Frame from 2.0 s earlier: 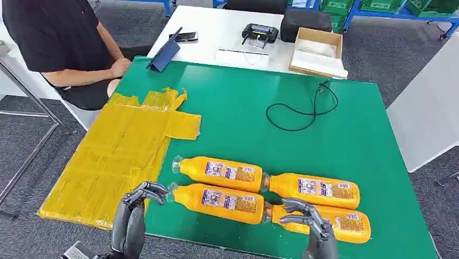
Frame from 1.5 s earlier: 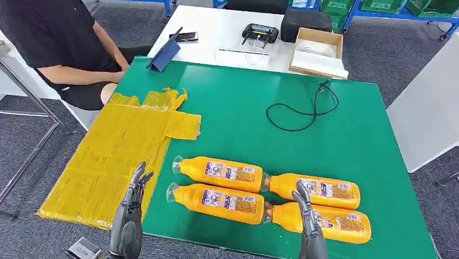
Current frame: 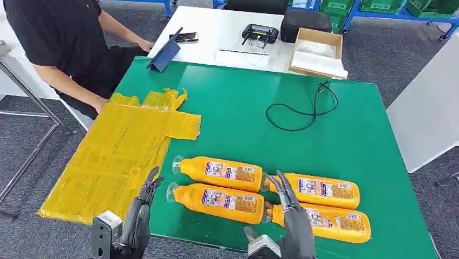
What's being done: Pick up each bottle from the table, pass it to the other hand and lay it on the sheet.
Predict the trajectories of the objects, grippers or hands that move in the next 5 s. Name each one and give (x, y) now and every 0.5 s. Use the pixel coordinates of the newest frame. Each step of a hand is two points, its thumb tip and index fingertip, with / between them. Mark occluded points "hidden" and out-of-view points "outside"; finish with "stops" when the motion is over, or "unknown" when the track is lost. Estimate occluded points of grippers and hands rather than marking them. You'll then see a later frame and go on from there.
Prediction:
orange detergent bottle: (217, 202) (217, 202) (217, 202) (217, 202) (217, 202) (217, 202) (214, 202) (212, 201) (209, 200) (206, 203) (202, 206)
orange detergent bottle: (319, 221) (319, 221) (319, 221) (319, 221) (319, 221) (319, 221) (323, 223) (326, 225) (330, 227) stops
left robot hand: (146, 205)/(162, 178) (151, 205)/(169, 179) (155, 204)/(173, 179) (156, 204)/(174, 179) (157, 201)/(174, 177) (158, 199)/(174, 176) (142, 197)/(150, 175) (126, 196)/(126, 175) (110, 195)/(102, 174) (145, 214)/(131, 174) (162, 225)/(146, 179)
right robot hand: (247, 229)/(267, 176) (243, 231)/(250, 181) (235, 235)/(233, 189) (231, 233)/(232, 190) (225, 229)/(225, 190) (219, 225)/(217, 189) (219, 228)/(219, 190) (219, 230)/(221, 190) (219, 233)/(223, 191) (215, 236)/(222, 193) (211, 239)/(218, 194)
human hand on the left: (108, 102)/(106, 114) (107, 102)/(105, 115) (104, 104)/(102, 118) (102, 106)/(98, 120) stops

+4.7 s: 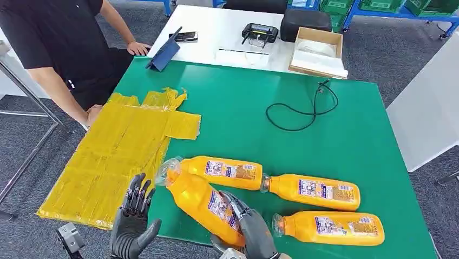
orange detergent bottle: (205, 204) (199, 207) (193, 210) (180, 217) (175, 220) (174, 220) (169, 216) (153, 196) (151, 185) (160, 191) (161, 190)
left robot hand: (158, 221)/(143, 174) (164, 228)/(148, 182) (170, 235)/(154, 190) (176, 238)/(170, 182) (179, 239)/(176, 180) (178, 233)/(178, 184) (177, 227)/(172, 186) (172, 210)/(166, 172) (163, 208)/(178, 170) (172, 211)/(191, 181) (172, 206)/(187, 172)
right robot hand: (213, 238)/(221, 193) (209, 240)/(215, 194) (206, 243)/(210, 195) (196, 248)/(196, 200) (192, 251)/(191, 202) (189, 250)/(186, 201) (193, 250)/(185, 199) (209, 254)/(210, 194) (207, 254)/(208, 191) (209, 253)/(207, 193) (218, 242)/(215, 187)

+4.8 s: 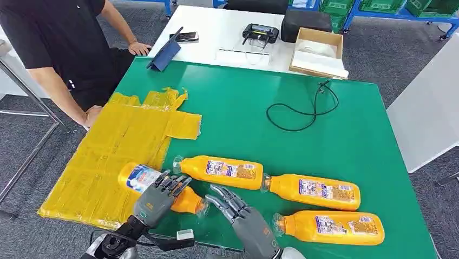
orange detergent bottle: (161, 189) (161, 190) (161, 190) (161, 187) (111, 160) (87, 148) (74, 141) (66, 122) (102, 81) (166, 41) (176, 41)
left robot hand: (171, 207)/(191, 178) (173, 203)/(180, 163) (156, 189)/(156, 138) (113, 170)/(137, 118) (141, 178)/(142, 120) (159, 184)/(149, 122) (167, 183)/(155, 117) (173, 179)/(161, 111) (177, 175)/(165, 107) (176, 176)/(163, 109) (172, 187)/(158, 119)
right robot hand: (212, 252)/(206, 196) (227, 228)/(229, 174) (242, 206)/(252, 157) (242, 197)/(256, 158) (234, 192)/(246, 155) (227, 187)/(238, 153) (221, 179)/(231, 144) (219, 179)/(224, 147) (219, 183)/(220, 152) (221, 185)/(222, 146) (225, 187)/(227, 146)
human hand on the left: (101, 108)/(95, 122) (102, 88)/(103, 100) (110, 101)/(110, 116) (136, 158)/(125, 168) (94, 133)/(80, 152) (101, 131)/(86, 156) (100, 131)/(84, 152) (68, 104)/(62, 123) (88, 60)/(95, 74) (143, 31)/(154, 36) (133, 44)/(142, 49)

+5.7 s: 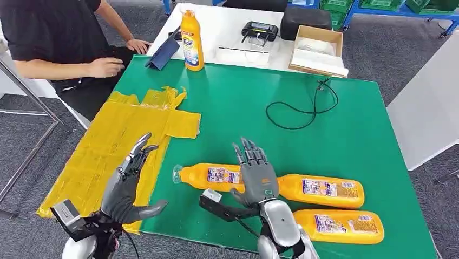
orange detergent bottle: (221, 178) (221, 178) (221, 178) (221, 178) (220, 175) (222, 160) (234, 137) (222, 144) (212, 151) (209, 163) (206, 168)
left robot hand: (166, 202)/(150, 134) (169, 197)/(153, 129) (172, 191)/(157, 125) (174, 187)/(160, 122) (175, 187)/(165, 122) (168, 184)/(158, 123) (167, 181)/(158, 127) (158, 173)/(169, 147) (153, 173)/(163, 172) (156, 184)/(168, 155) (167, 200)/(164, 149)
right robot hand: (232, 190)/(235, 145) (230, 191)/(236, 150) (228, 192)/(237, 155) (226, 193)/(237, 159) (226, 191)/(233, 160) (229, 183)/(237, 155) (235, 173)/(252, 138) (224, 178)/(243, 139) (218, 184)/(235, 142) (216, 196)/(232, 152) (215, 200)/(228, 155)
human hand on the left: (118, 61)/(124, 67) (113, 76)/(116, 84) (108, 92)/(107, 102) (104, 105)/(100, 117) (104, 106)/(100, 118) (104, 105)/(100, 117) (104, 104)/(100, 117) stops

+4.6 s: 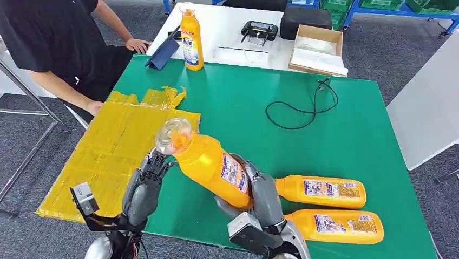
orange detergent bottle: (209, 166) (205, 168) (195, 172) (185, 182) (179, 193) (176, 197) (176, 197) (171, 163) (165, 151) (159, 154) (152, 156)
left robot hand: (156, 186)/(169, 152) (170, 202)/(164, 149) (183, 212)/(175, 148) (190, 220)/(192, 148) (195, 220)/(197, 158) (197, 220)/(201, 172) (199, 221)/(203, 179) (179, 185)/(189, 146) (168, 170)/(180, 135) (163, 170)/(176, 140) (158, 170)/(171, 145)
right robot hand: (216, 198)/(231, 155) (215, 201)/(227, 156) (209, 205)/(218, 159) (201, 214)/(207, 168) (196, 226)/(197, 177) (195, 229)/(194, 180) (196, 229)/(197, 180) (211, 218)/(226, 159) (227, 215)/(245, 155) (244, 218)/(255, 161) (260, 221)/(266, 166)
human hand on the left: (104, 103)/(100, 116) (106, 101)/(102, 114) (103, 105)/(99, 119) (98, 111)/(92, 128) stops

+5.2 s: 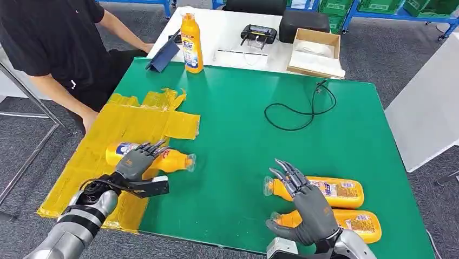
orange detergent bottle: (150, 157) (147, 162) (148, 162) (127, 150) (107, 137) (87, 131) (68, 128) (74, 70) (169, 48) (175, 47) (181, 47)
left robot hand: (156, 170)/(169, 147) (171, 175)/(165, 133) (123, 159)/(146, 119) (121, 168)/(143, 126) (119, 177)/(141, 133) (130, 189)/(142, 140) (148, 203)/(146, 147) (149, 204)/(146, 147) (151, 204)/(149, 146) (154, 202)/(153, 145) (157, 201)/(156, 143)
right robot hand: (267, 223)/(270, 169) (280, 227)/(284, 174) (299, 229)/(300, 178) (313, 240)/(313, 197) (326, 252)/(327, 216) (332, 257)/(332, 222) (334, 258)/(332, 220) (339, 256)/(339, 215) (348, 258)/(349, 220) (341, 247)/(346, 209) (334, 237)/(343, 199)
human hand on the left: (99, 114)/(91, 132) (95, 113)/(90, 125) (112, 137)/(95, 145) (116, 128)/(102, 138) (120, 119)/(108, 131) (107, 114)/(99, 128) (81, 112)/(77, 129) (54, 44)/(62, 57) (159, 23)/(166, 32) (171, 24)/(177, 34) (183, 25)/(188, 35)

